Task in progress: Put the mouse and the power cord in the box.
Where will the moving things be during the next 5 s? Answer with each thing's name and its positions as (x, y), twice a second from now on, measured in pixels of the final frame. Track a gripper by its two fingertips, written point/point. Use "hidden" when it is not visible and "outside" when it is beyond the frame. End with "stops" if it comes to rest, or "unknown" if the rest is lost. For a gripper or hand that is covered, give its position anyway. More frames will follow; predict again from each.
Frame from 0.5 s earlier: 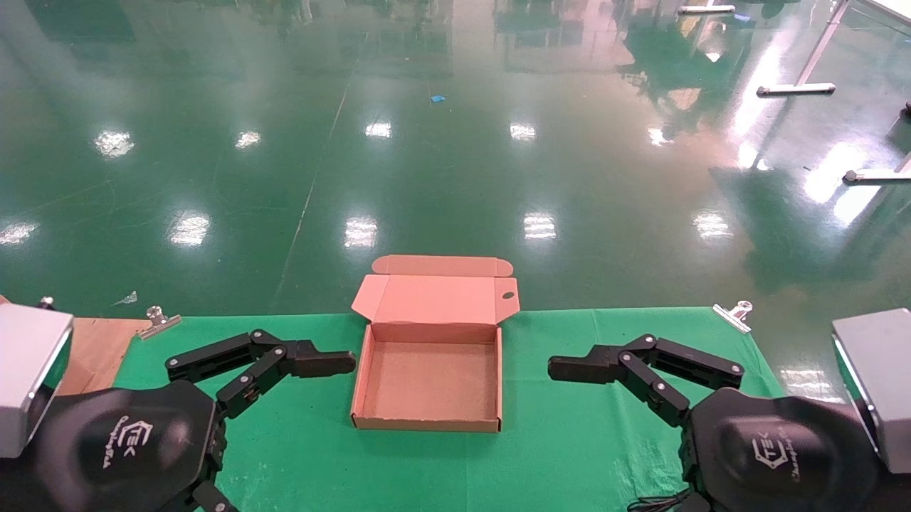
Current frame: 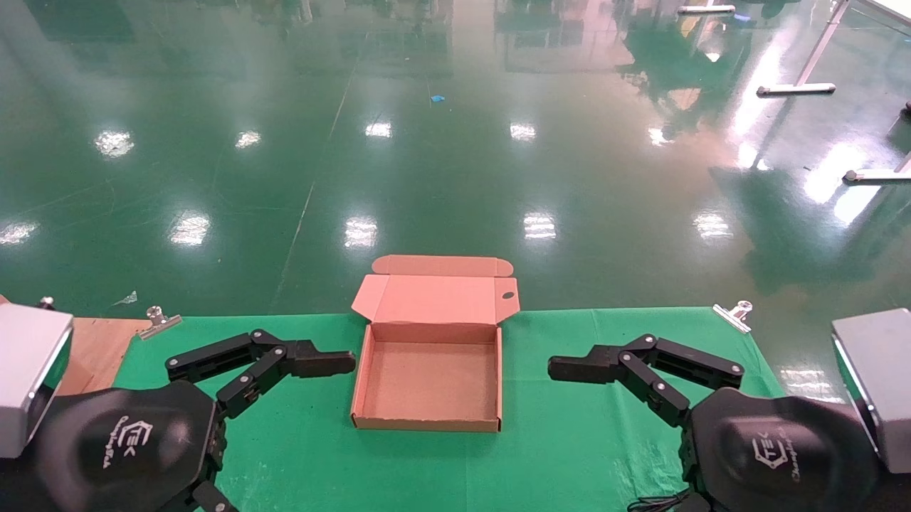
black wired mouse: hidden hidden hidden (774, 508) (774, 508) (774, 508) (774, 508) (755, 488) (571, 323) (520, 315) (514, 306)
bundled black power cord: hidden hidden hidden hidden hidden hidden hidden (245, 511) (325, 370) (375, 300) (397, 274)
robot's left gripper: (344, 508)/(342, 382) outside/(339, 453) outside/(243, 492) outside/(238, 505) outside/(227, 494) outside/(229, 508) outside outside (298, 408)/(303, 391) (367, 317)/(372, 302) (402, 278)/(404, 266)
robot's right gripper: (559, 491)/(566, 369) outside/(564, 450) outside/(620, 448) (665, 511)/(632, 455) (663, 511)/(633, 457) (665, 511)/(637, 464) (659, 509)/(643, 482) (646, 471)/(641, 462) (579, 339)/(576, 331) (492, 281)/(489, 273) (502, 272)/(499, 264)

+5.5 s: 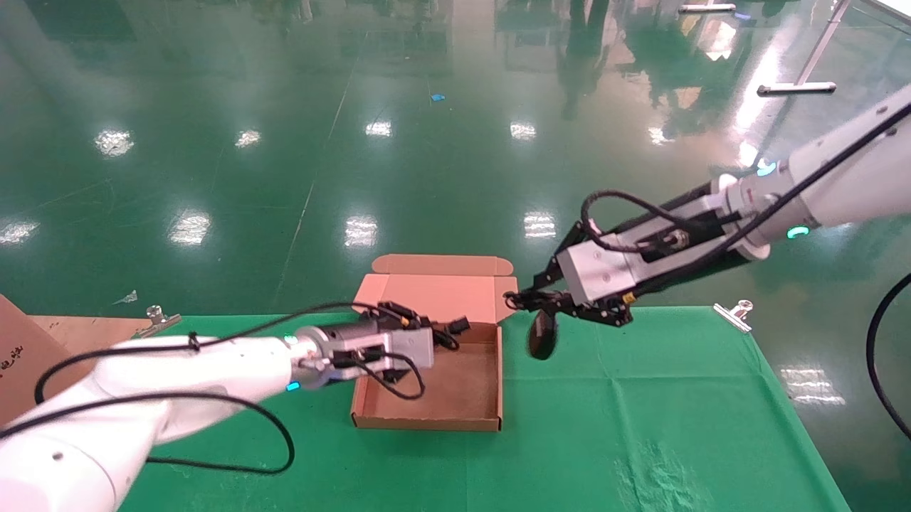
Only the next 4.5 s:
black wired mouse: (539, 329) (578, 360) (533, 353) (507, 348) hidden hidden (417, 383) stops
bundled black power cord: (427, 333) (444, 350) (451, 359) stops
robot's left gripper: (432, 329)/(433, 318) (448, 362)/(449, 350) (445, 359)/(444, 338) (371, 343)/(362, 296) (298, 358)/(279, 296) (295, 361)/(275, 297) (298, 361)/(277, 296) (315, 366)/(293, 297) (333, 383)/(312, 305) (343, 419)/(328, 326)
robot's right gripper: (530, 297)/(527, 289) (535, 322)/(532, 315) (509, 325)/(506, 318) (446, 325)/(442, 317) (386, 334)/(383, 327) (387, 345)/(384, 338) (390, 350)/(384, 334) (397, 394)/(393, 353) (409, 425)/(420, 358) (448, 433)/(468, 353)

